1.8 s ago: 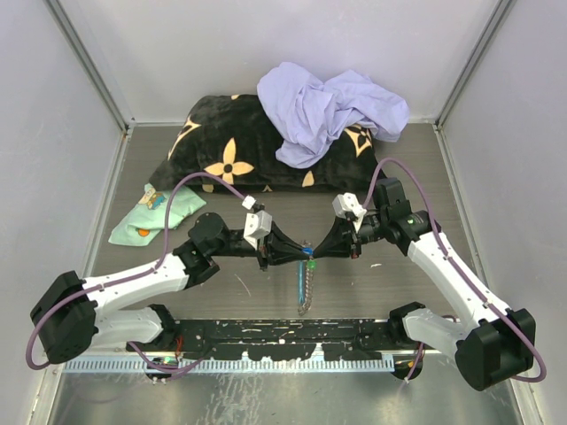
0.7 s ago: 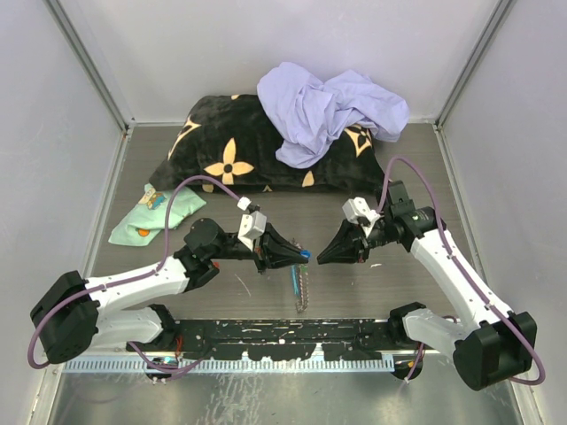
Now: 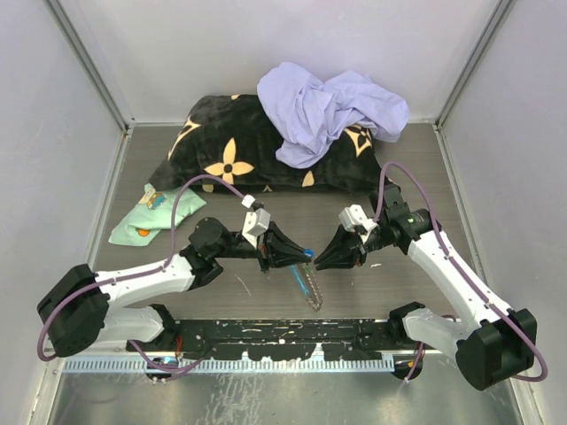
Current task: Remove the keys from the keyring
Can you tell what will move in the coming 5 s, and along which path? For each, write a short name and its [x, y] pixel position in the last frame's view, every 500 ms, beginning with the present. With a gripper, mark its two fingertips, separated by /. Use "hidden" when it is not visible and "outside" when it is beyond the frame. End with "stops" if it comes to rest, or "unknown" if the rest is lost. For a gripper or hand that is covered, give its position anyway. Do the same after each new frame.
large keyring with blue handle and green tag: [306, 281] [307, 281] [309, 279] [310, 277] [309, 276] [307, 275] [305, 272] [302, 273] [303, 269] [304, 265] [304, 260]
key with blue tag: [307, 252] [309, 251] [311, 249] [313, 247] [314, 246] [308, 246] [301, 246] [295, 246] [298, 243] [302, 239] [304, 236]
robot's left gripper: [311, 256]/[311, 257] [313, 254]/[313, 255] [316, 251]/[315, 252] [317, 250]/[317, 251] [317, 249]/[317, 250] [310, 247]/[310, 248] [302, 247]/[302, 248] [298, 252]/[298, 253] [302, 255]/[302, 257] [307, 242]/[307, 243] [307, 235]/[307, 236]
robot's right gripper: [316, 267]/[314, 263] [314, 266]/[312, 262] [312, 264]/[310, 259] [311, 264]/[310, 261] [310, 261]/[309, 260] [311, 255]/[311, 255] [313, 252]/[313, 252] [323, 259]/[316, 240] [333, 266]/[330, 258] [325, 261]/[322, 255] [308, 256]/[308, 251]

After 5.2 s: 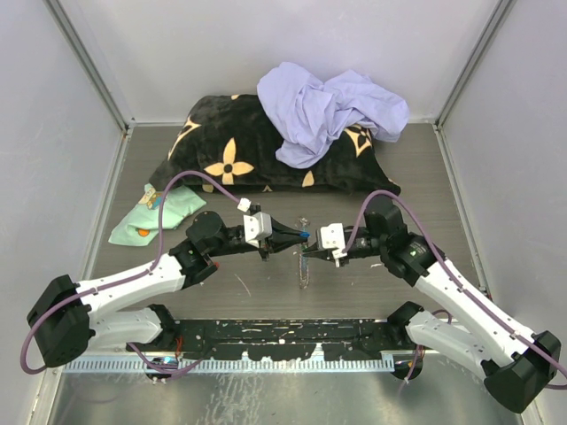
large keyring with blue handle and green tag: [303, 258] [298, 260] [298, 261] [299, 260] [299, 261] [299, 262] [299, 264] [297, 263] [294, 259] [285, 231] [300, 240]
key with blue tag: [304, 235] [304, 235] [304, 235] [305, 235] [303, 235] [302, 235] [295, 236] [286, 236] [283, 224] [283, 197] [294, 194]
robot's left gripper: [307, 235]/[307, 236] [307, 235]/[307, 236] [307, 235]/[307, 236] [307, 235]/[308, 236] [307, 237]/[307, 238] [306, 237]/[307, 239] [299, 236]/[299, 237] [288, 237]/[288, 238] [284, 225]/[284, 226] [289, 200]/[289, 201] [297, 197]/[298, 197]
robot's right gripper: [304, 254]/[304, 252] [305, 245]/[305, 242] [303, 245]/[304, 239] [302, 243]/[302, 238] [299, 246]/[300, 242] [299, 244]/[299, 244] [301, 246]/[301, 245] [300, 244]/[300, 243] [299, 233]/[299, 233] [310, 225]/[311, 225] [307, 246]/[312, 231]

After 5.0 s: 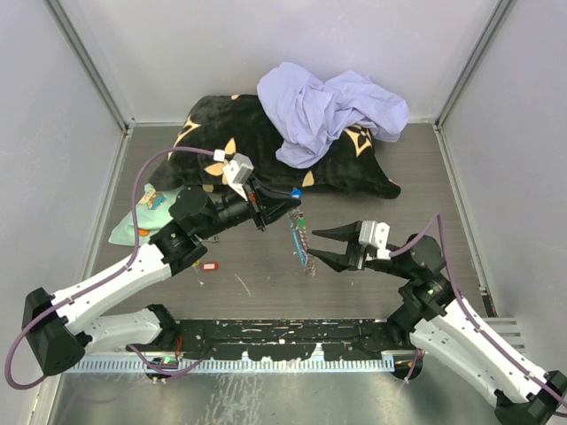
large keyring with blue handle and green tag: [301, 241] [297, 230] [296, 232] [297, 245] [300, 245] [301, 239] [300, 241] [300, 245] [307, 242] [307, 245] [307, 250]
key with blue tag: [295, 194] [299, 201] [297, 202] [302, 207] [305, 206] [306, 206] [307, 207] [308, 209] stops
robot's left gripper: [299, 197]/[299, 198] [301, 206]/[301, 207] [297, 206]/[298, 207] [305, 211]/[305, 211] [309, 210]/[310, 210] [310, 211]/[310, 212] [312, 212]/[312, 213] [312, 213]/[312, 213] [314, 215]/[314, 216] stops
robot's right gripper: [307, 248]/[311, 231] [311, 238]/[313, 219] [321, 230]/[322, 213] [313, 243]/[311, 232] [309, 235]/[308, 226] [310, 234]/[309, 224] [311, 236]/[309, 227] [315, 231]/[313, 221] [312, 233]/[310, 225] stops

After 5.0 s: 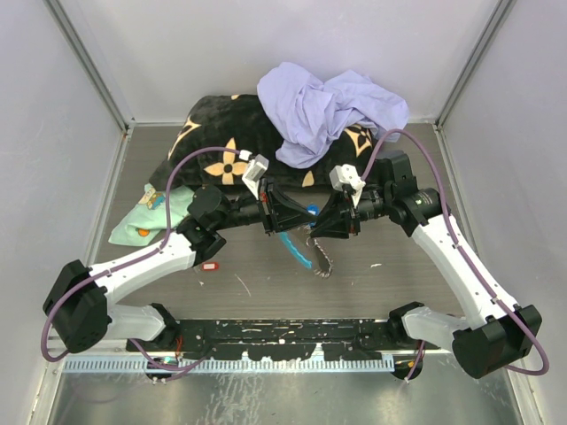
large keyring with blue handle and green tag: [307, 251] [306, 256] [308, 252] [307, 254] [304, 256] [300, 255] [291, 238] [281, 230] [282, 228] [283, 226] [282, 218]
key with blue tag: [312, 211] [310, 212] [301, 221] [296, 221] [298, 217] [299, 214] [293, 197] [279, 186] [274, 188] [270, 190] [269, 185]
robot's left gripper: [316, 216]/[316, 216] [314, 217]/[314, 217] [305, 225]/[305, 226] [299, 223]/[299, 224] [299, 221]/[300, 221] [302, 217]/[303, 218] [296, 201]/[296, 202] [282, 188]/[282, 189] [274, 187]/[275, 188] [273, 193]/[273, 194] [274, 187]/[274, 187]
robot's right gripper: [310, 234]/[309, 227] [311, 231]/[311, 231] [312, 231]/[312, 231] [311, 234]/[311, 234] [309, 237]/[309, 236] [305, 236]/[305, 236] [295, 218]/[295, 218] [289, 206]/[289, 206] [290, 202]/[290, 201] [290, 201]/[290, 201] [290, 192]/[290, 192]

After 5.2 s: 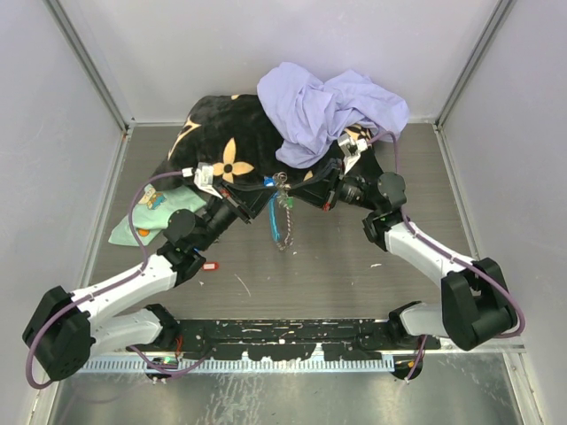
large keyring with blue handle and green tag: [282, 214] [280, 210] [283, 213] [286, 219] [283, 216] [282, 229] [284, 235] [289, 235] [297, 230] stops
key with blue tag: [269, 182] [271, 182] [275, 184] [275, 185] [270, 186] [273, 189] [279, 194] [285, 194] [290, 190] stops
robot's left gripper: [273, 185]/[274, 185] [276, 187]/[277, 187] [280, 189]/[280, 189] [280, 190]/[280, 190] [272, 190]/[272, 190] [277, 193]/[277, 194] [283, 201]/[284, 202] [288, 196]/[288, 197] [294, 196]/[295, 196] stops
robot's right gripper: [290, 189]/[290, 188] [288, 184]/[288, 184] [288, 184]/[288, 183] [289, 185]/[290, 185] [289, 189]/[289, 188] [290, 203]/[293, 194] [297, 207]/[295, 190] [295, 222]/[292, 207] [293, 219]/[291, 208] [293, 214]/[292, 205] [292, 210]/[292, 210]

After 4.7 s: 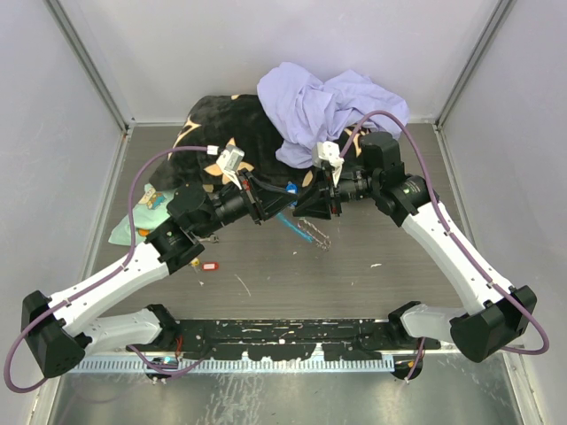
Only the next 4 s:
large keyring with blue handle and green tag: [303, 228] [296, 233] [293, 233] [292, 224] [294, 225] [296, 230] [304, 233] [309, 237] [314, 241]
key with blue tag: [291, 189] [286, 192] [280, 197] [280, 197] [272, 203] [261, 210] [245, 222] [228, 240] [211, 258]
robot's left gripper: [296, 194]/[296, 195] [292, 195]/[293, 195] [281, 204]/[282, 204] [286, 201]/[287, 201] [282, 205]/[283, 205] [268, 210]/[269, 210] [239, 228]/[240, 228] [210, 249]/[225, 241] [229, 235]/[243, 230]
robot's right gripper: [293, 213]/[292, 206] [294, 210]/[294, 210] [295, 212]/[295, 212] [295, 205]/[295, 205] [289, 200]/[289, 200] [291, 205]/[291, 205] [312, 217]/[312, 217] [316, 222]/[316, 222] [318, 227]/[318, 227]

